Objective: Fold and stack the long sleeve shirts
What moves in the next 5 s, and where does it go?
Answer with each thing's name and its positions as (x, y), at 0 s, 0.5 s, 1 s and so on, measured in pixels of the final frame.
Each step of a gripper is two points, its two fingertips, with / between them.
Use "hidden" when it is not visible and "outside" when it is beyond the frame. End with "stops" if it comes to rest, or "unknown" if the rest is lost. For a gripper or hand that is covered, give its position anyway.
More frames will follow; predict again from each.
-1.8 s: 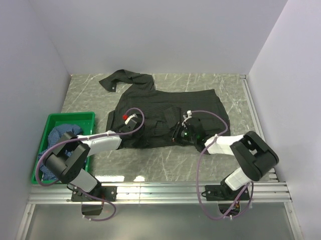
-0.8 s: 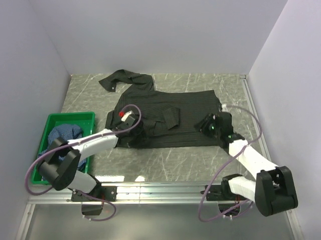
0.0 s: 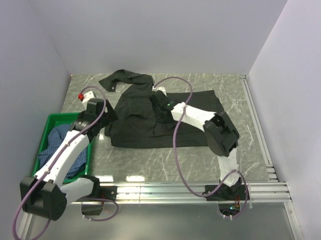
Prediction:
dark pinstriped long sleeve shirt: (165, 116) (165, 116) (166, 116) (169, 116) (171, 116) stops
robot's left gripper: (98, 124)/(114, 115) (96, 126)/(112, 119) (97, 126)/(113, 119) (98, 127)/(114, 119) (99, 127)/(114, 119) (102, 127)/(117, 120) (118, 130)/(132, 124) (128, 136)/(142, 129) (127, 139)/(141, 132) stops
robot's right gripper: (160, 116)/(166, 115) (161, 114)/(167, 114) (166, 113)/(168, 113) (171, 113)/(171, 113) (173, 112)/(177, 113) (177, 113)/(180, 113) (173, 115)/(182, 113) (178, 126)/(185, 122) (181, 126)/(185, 123) (185, 124)/(186, 123) (191, 123)/(194, 121)

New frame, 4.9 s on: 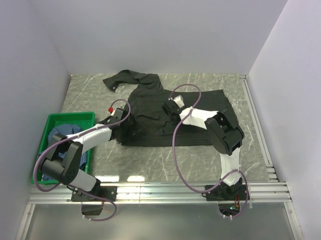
robot's left gripper: (127, 139)/(140, 131) (126, 139)/(140, 131) (126, 139)/(140, 131) (125, 139)/(139, 132) (124, 140)/(138, 132) (123, 141)/(136, 132) (123, 142)/(136, 133) (124, 132)/(137, 122) (153, 122)/(161, 117) (153, 129)/(157, 126) (138, 124)/(150, 117)
robot's right gripper: (190, 123)/(194, 121) (194, 121)/(194, 121) (200, 101)/(200, 101) (210, 108)/(210, 108) (215, 126)/(215, 126) (221, 127)/(221, 127) (222, 135)/(222, 135) (219, 125)/(225, 130) (205, 125)/(208, 129) (218, 133)/(220, 136) (215, 126)/(219, 129)

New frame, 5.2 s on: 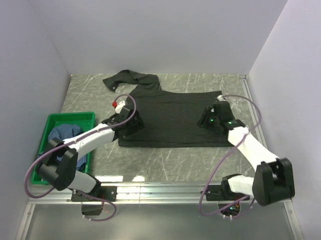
dark pinstriped long sleeve shirt: (171, 116) (170, 117) (167, 126) (166, 131) (165, 132) (165, 134) (162, 139) stops
robot's left gripper: (132, 131)/(144, 125) (125, 142)/(137, 136) (118, 160)/(130, 152) (120, 131)/(134, 123) (119, 134)/(132, 127) (118, 137)/(131, 131) (110, 132)/(124, 125) (109, 115)/(121, 110) (115, 116)/(126, 112) (116, 116)/(126, 112) (119, 115)/(124, 114)
robot's right gripper: (198, 124)/(204, 127) (183, 141)/(192, 142) (178, 158)/(187, 158) (191, 125)/(200, 128) (198, 127)/(207, 130) (198, 136)/(206, 138) (202, 123)/(211, 125) (216, 104)/(222, 106) (210, 106)/(216, 108) (207, 108)/(213, 109) (208, 109)/(208, 109)

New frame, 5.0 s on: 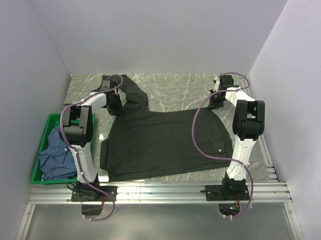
robot's left gripper: (119, 115)/(123, 114) (122, 114)/(122, 114) (120, 111)/(120, 111) (118, 117)/(118, 117) (119, 128)/(119, 128) (117, 132)/(120, 131) (112, 128)/(123, 123) (111, 131)/(123, 125) (110, 131)/(122, 125) (113, 116)/(126, 110) (121, 98)/(128, 95)
robot's right gripper: (208, 109)/(208, 109) (209, 108)/(209, 108) (214, 99)/(214, 99) (216, 108)/(216, 108) (216, 118)/(216, 118) (213, 124)/(218, 127) (201, 112)/(207, 114) (189, 124)/(194, 125) (195, 127)/(201, 129) (204, 122)/(214, 127) (195, 119)/(206, 123)

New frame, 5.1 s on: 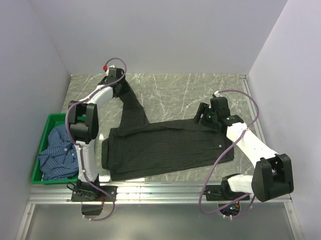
robot's left gripper: (122, 94)/(129, 90) (123, 93)/(130, 90) (129, 91)/(129, 91) (130, 87)/(130, 87) (154, 127)/(154, 127) (144, 154)/(144, 154) (131, 144)/(145, 145) (106, 129)/(122, 124) stops
robot's right gripper: (194, 120)/(205, 124) (193, 124)/(204, 127) (193, 125)/(204, 128) (193, 125)/(204, 128) (189, 125)/(200, 127) (168, 129)/(178, 127) (156, 128)/(165, 126) (161, 132)/(171, 133) (161, 133)/(168, 135) (162, 132)/(164, 132) (164, 132)/(164, 133)

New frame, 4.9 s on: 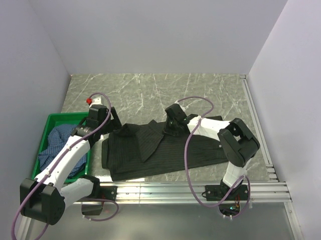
robot's left gripper: (105, 128)/(120, 123) (104, 128)/(119, 123) (104, 129)/(119, 124) (107, 126)/(122, 121) (118, 128)/(130, 122) (121, 136)/(133, 129) (121, 138)/(132, 131) (121, 138)/(133, 131) (120, 138)/(131, 131) (117, 139)/(129, 132) (119, 133)/(132, 126)
robot's right gripper: (163, 132)/(164, 133) (164, 130)/(164, 130) (154, 148)/(154, 148) (156, 174)/(156, 174) (150, 181)/(150, 181) (139, 177)/(139, 177) (172, 136)/(172, 136) (194, 139)/(194, 139) (206, 143)/(206, 143) (178, 150)/(186, 150) (194, 142)/(204, 144)

